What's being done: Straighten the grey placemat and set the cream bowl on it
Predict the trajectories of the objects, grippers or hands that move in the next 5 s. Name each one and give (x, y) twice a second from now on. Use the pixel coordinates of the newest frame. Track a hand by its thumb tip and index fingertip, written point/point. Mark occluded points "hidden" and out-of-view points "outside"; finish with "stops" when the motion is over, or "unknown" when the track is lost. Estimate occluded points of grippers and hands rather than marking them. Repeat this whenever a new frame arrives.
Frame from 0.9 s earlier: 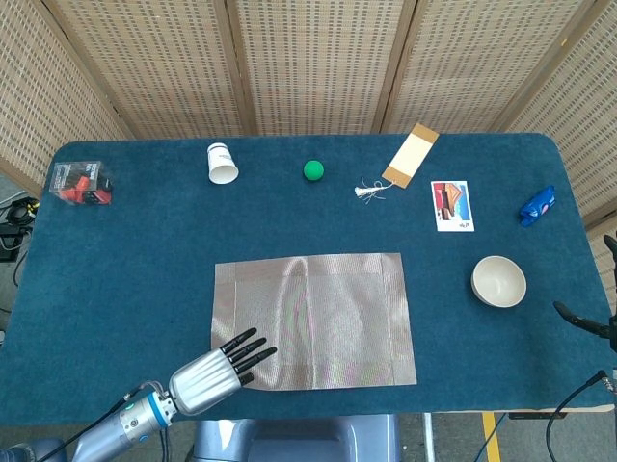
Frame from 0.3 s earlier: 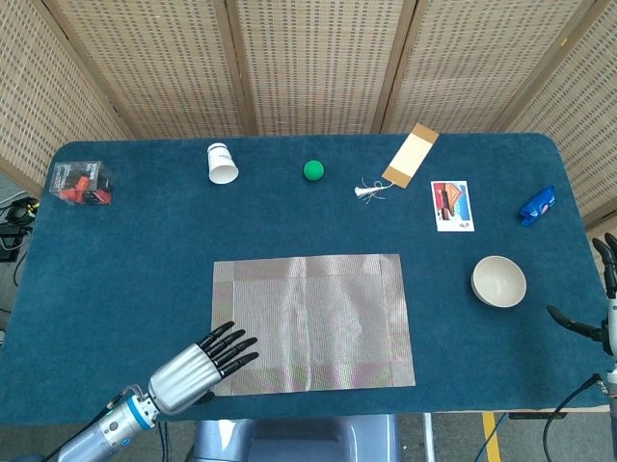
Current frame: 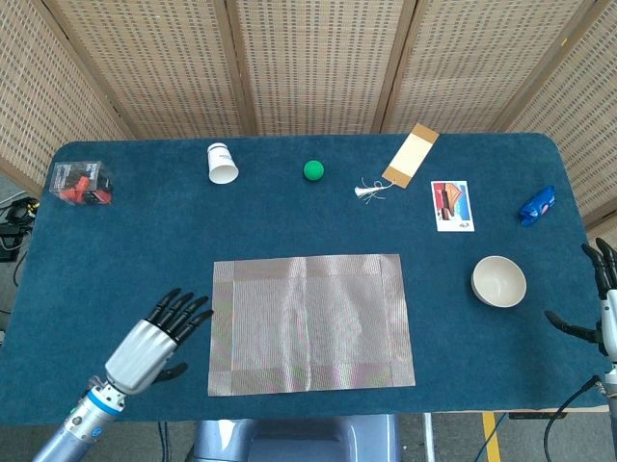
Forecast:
cream bowl: (498, 282) (498, 282) (498, 282) (497, 277) (495, 273) (491, 270) (440, 275) (377, 300) (348, 308) (340, 315) (327, 320)
left robot hand: (186, 366)/(212, 312) (139, 335)/(145, 275) (133, 328)/(137, 267) (132, 327)/(135, 267) (133, 325)/(136, 267) (132, 324)/(135, 268) (128, 323)/(130, 266) (121, 319)/(120, 261) (119, 317)/(117, 259) (114, 314)/(110, 258) (112, 312)/(108, 256)
right robot hand: (547, 313)/(583, 246) (533, 315)/(542, 273) (515, 317)/(520, 283) (505, 311)/(507, 287) (500, 305)/(502, 289) (496, 300)/(500, 289) (451, 306)/(450, 293) (396, 328)/(391, 314) (369, 331)/(365, 318) (370, 332)/(367, 317) (390, 330)/(383, 298)

